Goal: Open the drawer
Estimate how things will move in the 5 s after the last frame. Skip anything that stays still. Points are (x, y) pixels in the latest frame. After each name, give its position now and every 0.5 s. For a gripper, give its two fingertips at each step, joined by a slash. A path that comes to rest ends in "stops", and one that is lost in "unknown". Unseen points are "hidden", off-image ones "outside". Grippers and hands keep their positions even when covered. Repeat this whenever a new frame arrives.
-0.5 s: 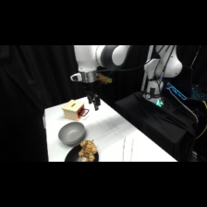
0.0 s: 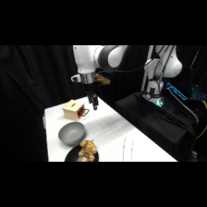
wooden drawer with red front and black handle: (75, 111) (75, 111) (75, 111) (75, 111) (75, 111) (75, 111) (75, 111) (75, 111) (77, 111) (80, 113) (89, 116)
black robot gripper: (95, 109)/(90, 103) (93, 108)/(89, 103) (91, 108)/(88, 103) (89, 107)/(88, 103) (87, 106)/(85, 102) (86, 108)/(84, 105) (85, 111)/(83, 108) (84, 114)/(83, 112) (85, 117)/(84, 114) (89, 119)/(88, 117) (99, 122)/(99, 120)

